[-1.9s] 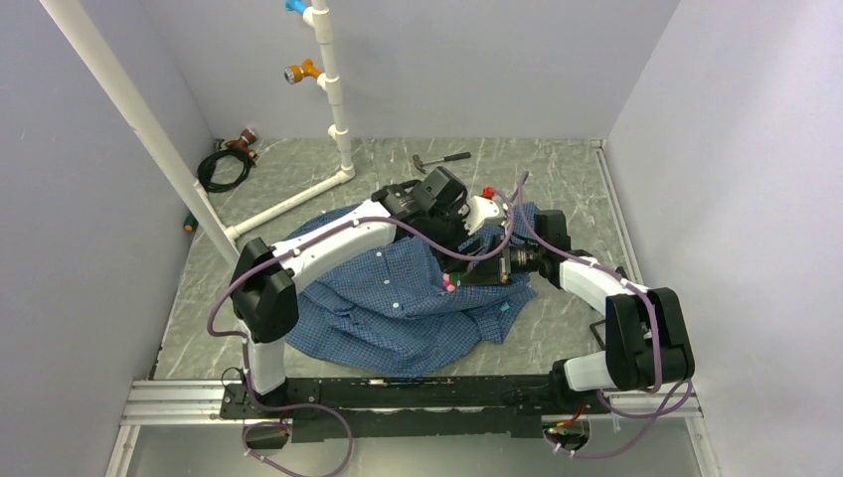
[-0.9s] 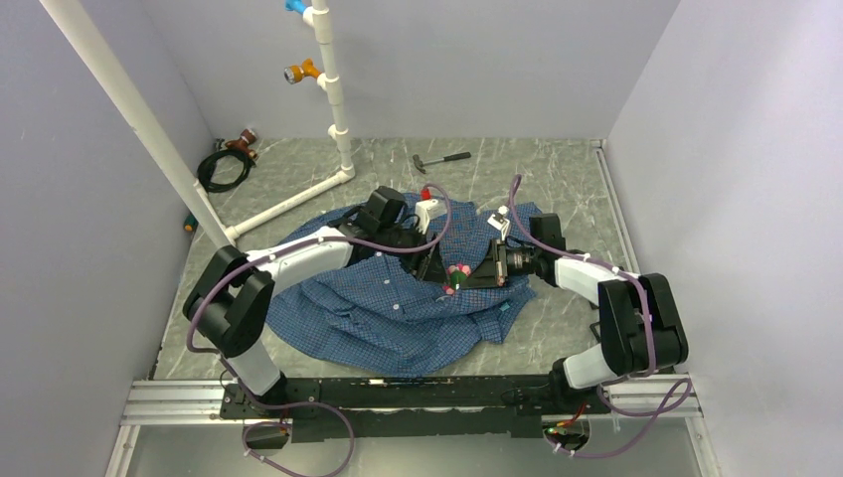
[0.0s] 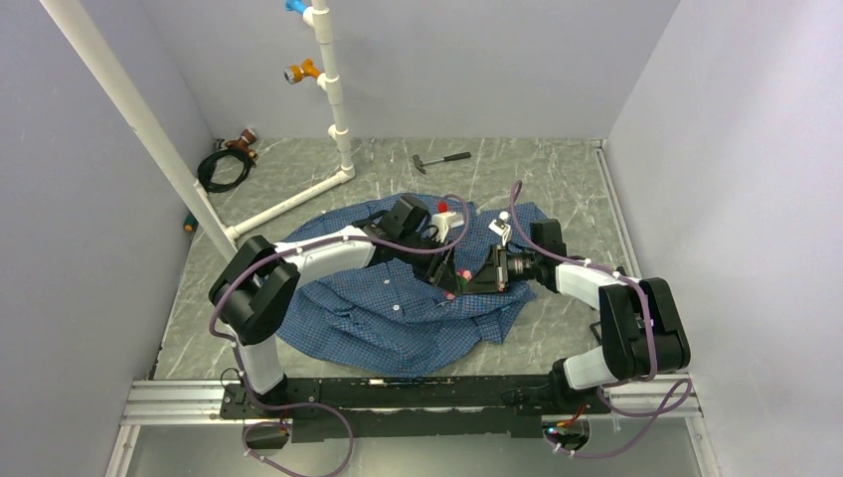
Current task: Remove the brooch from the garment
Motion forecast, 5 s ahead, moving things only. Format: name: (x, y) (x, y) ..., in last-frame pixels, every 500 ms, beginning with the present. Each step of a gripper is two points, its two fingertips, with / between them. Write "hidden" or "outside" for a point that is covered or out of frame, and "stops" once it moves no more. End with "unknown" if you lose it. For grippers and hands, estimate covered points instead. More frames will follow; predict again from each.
pink flower brooch: (458, 283) (460, 282) (458, 282) (460, 274) (461, 273) (463, 266) (466, 251) (471, 233) (462, 254) stops
robot's left gripper: (452, 290)/(459, 293) (454, 291)/(457, 292) (439, 281)/(449, 285) (439, 292)/(449, 302) (445, 295)/(445, 295) (448, 272)/(448, 272) (442, 281)/(442, 281) (427, 248)/(437, 262) (440, 259)/(444, 269) (447, 265)/(452, 276) (449, 266)/(456, 277)
robot's right gripper: (462, 290)/(462, 290) (462, 290)/(462, 290) (463, 289)/(463, 289) (464, 280)/(464, 280) (465, 280)/(466, 279) (465, 279)/(465, 278) (473, 253)/(473, 252) (473, 237)/(473, 237) (464, 261)/(464, 261) stops

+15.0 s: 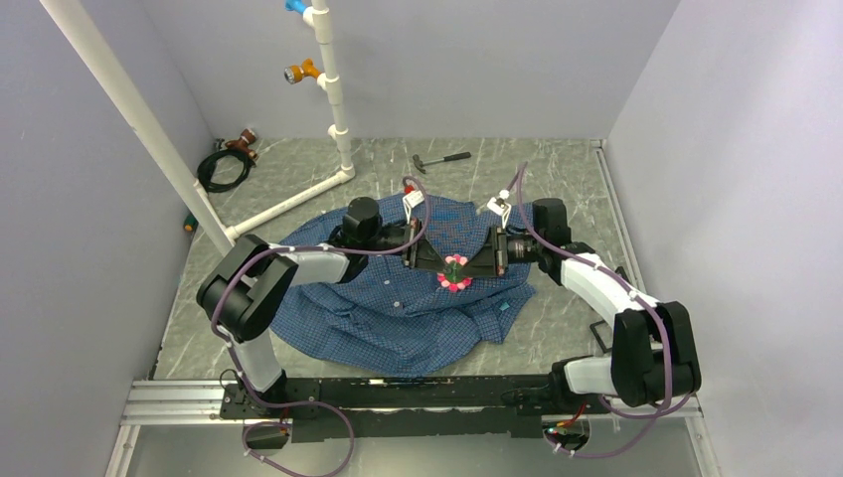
pink flower brooch: (454, 273) (454, 270) (454, 268) (454, 268) (454, 269) (453, 270) (454, 268) (454, 266) (454, 264) (453, 262) (472, 255)
robot's left gripper: (451, 269)/(451, 269) (451, 265)/(451, 265) (451, 265)/(451, 265) (451, 265)/(451, 265) (451, 265)/(451, 265) (451, 266)/(451, 266) (451, 264)/(451, 264) (450, 263)/(450, 263) (450, 264)/(450, 264) (449, 262)/(449, 262) (427, 245)/(432, 251)
robot's right gripper: (458, 273)/(459, 272) (457, 269)/(459, 268) (454, 268)/(455, 266) (454, 268)/(455, 267) (452, 269)/(454, 268) (452, 271)/(453, 270) (456, 268)/(457, 268) (460, 266)/(461, 266) (460, 267)/(462, 267) (461, 265)/(461, 265) (479, 254)/(480, 254)

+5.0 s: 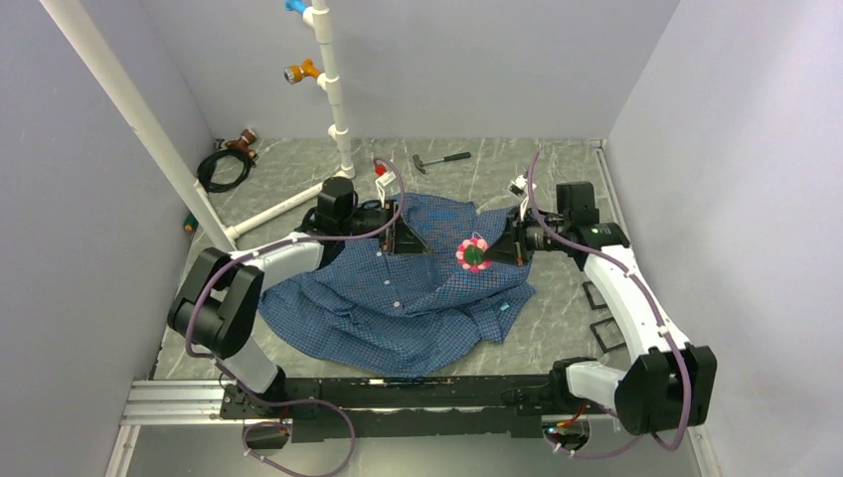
pink flower brooch: (474, 254) (538, 265) (588, 299) hidden hidden hidden hidden hidden (605, 293) (605, 293) hidden
robot's left gripper: (426, 244)/(431, 251) (415, 244)/(424, 255) (414, 245)/(423, 255) (415, 240)/(423, 251) (416, 237)/(424, 248) (417, 239)/(425, 249) (417, 239)/(424, 249) (416, 241)/(424, 250) (406, 242)/(419, 254) (426, 278)/(428, 282) (438, 312)/(439, 319)
robot's right gripper: (483, 255)/(483, 255) (543, 267)/(544, 267) (588, 302)/(588, 302) (605, 295)/(605, 295) (612, 289)/(613, 288) (613, 288)/(614, 288) (603, 299)/(615, 290) (590, 301)/(607, 288) (550, 237)/(571, 224) (472, 258)/(481, 252) (473, 295)/(475, 295)

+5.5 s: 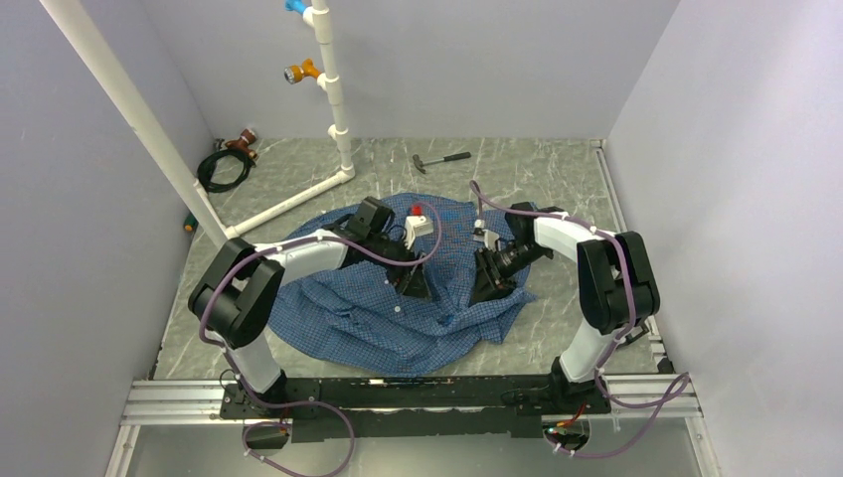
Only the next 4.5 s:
robot's left gripper: (423, 281)/(431, 298) (442, 307)/(445, 318) (440, 305)/(443, 322) (444, 313)/(446, 330) (442, 314)/(442, 314) (433, 274)/(433, 274) (428, 267)/(428, 267) (427, 259)/(427, 259) (424, 250)/(425, 255) (414, 260)/(415, 264)
robot's right gripper: (471, 305)/(477, 306) (471, 302)/(477, 303) (471, 302)/(477, 303) (472, 301)/(478, 303) (473, 300)/(479, 301) (466, 265)/(480, 260) (444, 270)/(459, 259) (437, 270)/(443, 264) (438, 276)/(439, 275) (438, 271)/(438, 270)

